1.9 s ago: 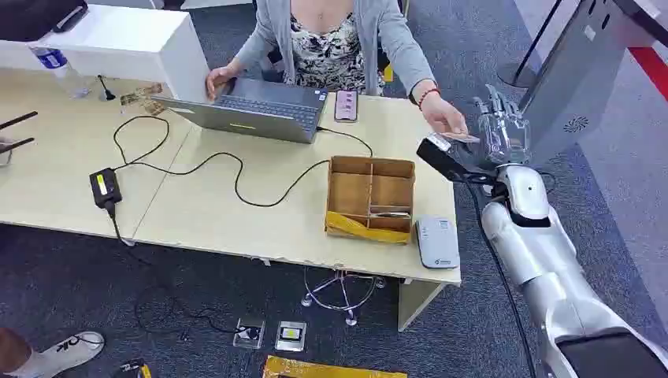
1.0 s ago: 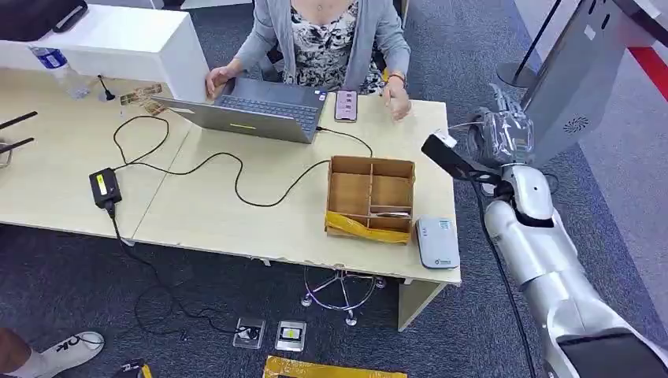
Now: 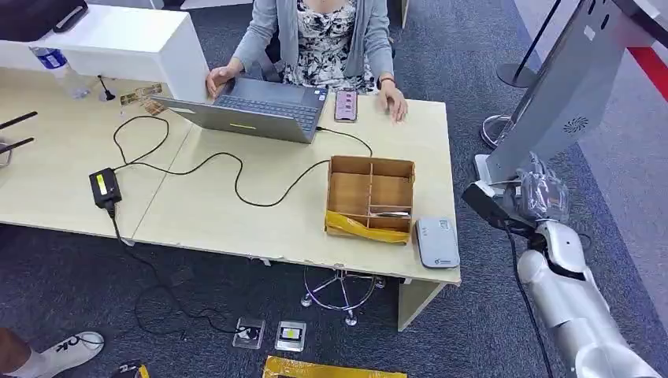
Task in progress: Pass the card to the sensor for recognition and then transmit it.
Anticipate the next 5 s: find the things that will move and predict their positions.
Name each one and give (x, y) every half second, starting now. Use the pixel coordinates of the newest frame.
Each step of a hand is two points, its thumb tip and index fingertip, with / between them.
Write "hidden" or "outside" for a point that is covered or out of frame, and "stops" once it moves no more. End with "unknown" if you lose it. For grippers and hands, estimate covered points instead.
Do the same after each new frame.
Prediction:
printed card A: (505, 183) (500, 200) (496, 217) (487, 222) (478, 226) (472, 231) (481, 239) (488, 242) (496, 223) (488, 212) (474, 228)
five-fingered robot hand: (516, 186)/(518, 176) (511, 203)/(512, 194) (506, 219)/(507, 211) (497, 223)/(498, 215) (488, 227)/(489, 218) (483, 233)/(484, 223) (491, 241)/(493, 232) (498, 244)/(501, 236) (505, 226)/(508, 217) (496, 214)/(498, 205) (482, 230)/(484, 221)
human hand on the right: (384, 109)/(396, 120) (364, 57)/(366, 61) (343, 6)/(336, 2) (346, 6)/(340, 2) (349, 6)/(344, 1) (353, 11)/(349, 8) (358, 39)/(358, 44) (370, 75)/(375, 85) (383, 104)/(394, 114) stops

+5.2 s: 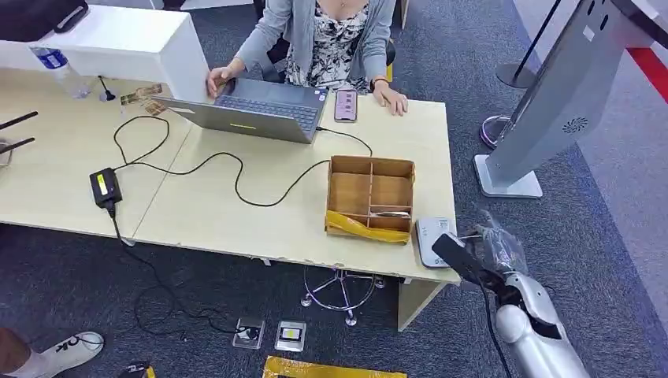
printed card A: (471, 237) (476, 247) (482, 257) (495, 256) (491, 204) (435, 139) (381, 124) (369, 127) (371, 107) (382, 106) (388, 115)
five-fingered robot hand: (478, 239)/(480, 230) (485, 249)/(486, 240) (491, 259)/(492, 250) (504, 258)/(506, 250) (501, 206)/(502, 197) (444, 140)/(446, 128) (387, 126)/(389, 112) (375, 129)/(374, 117) (378, 127)/(377, 105) (399, 122)/(397, 94) (433, 130)/(430, 103)
human hand on the right: (382, 104)/(394, 114) (378, 100)/(388, 112) (374, 96)/(382, 111) (353, 93)/(358, 119) (351, 94)/(358, 121) (362, 92)/(365, 121) (367, 98)/(371, 122) (366, 116)/(373, 127) (372, 102)/(373, 112) (382, 97)/(387, 108) (373, 99)/(382, 113)

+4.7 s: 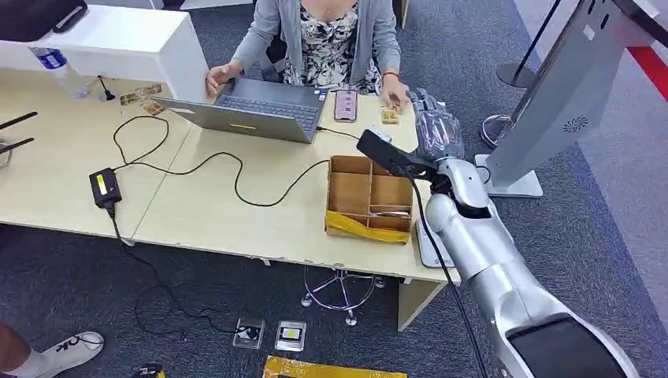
five-fingered robot hand: (412, 121)/(410, 94) (448, 135)/(443, 110) (471, 153)/(465, 127) (466, 173)/(459, 145) (447, 185)/(441, 157) (428, 188)/(424, 159) (409, 191)/(406, 161) (406, 204)/(404, 174) (407, 207)/(405, 176) (408, 209)/(408, 177) (406, 213)/(408, 182)
human hand on the right: (388, 104)/(398, 113) (362, 95)/(371, 113) (347, 88)/(354, 112) (345, 85)/(351, 104) (342, 81)/(347, 95) (342, 81)/(346, 95) (341, 81)/(346, 95) (343, 83)/(344, 94) (343, 84)/(351, 103) stops

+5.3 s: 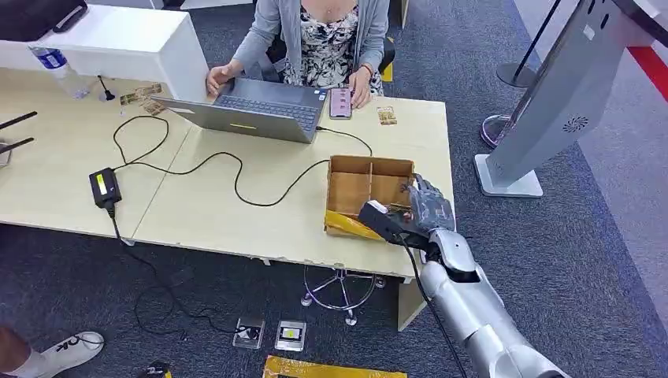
printed card B: (396, 210) (397, 208) (387, 171) (378, 133) (371, 103) (371, 102) (367, 100) (369, 108) (373, 116) stops
five-fingered robot hand: (403, 215)/(405, 189) (401, 212)/(402, 198) (393, 173)/(393, 158) (384, 134)/(384, 117) (378, 103)/(377, 85) (378, 103)/(378, 85) (382, 100)/(381, 74) (458, 95)/(466, 64) (527, 92)/(544, 61) outside outside
human hand on the right: (351, 89)/(353, 105) (350, 89)/(353, 105) (354, 90)/(360, 104) (359, 92)/(367, 102) (362, 94)/(373, 102) (363, 97)/(373, 105) (363, 97)/(372, 107) (368, 97)/(375, 104) (370, 97)/(378, 103) (361, 94)/(366, 113) (352, 92)/(355, 120)

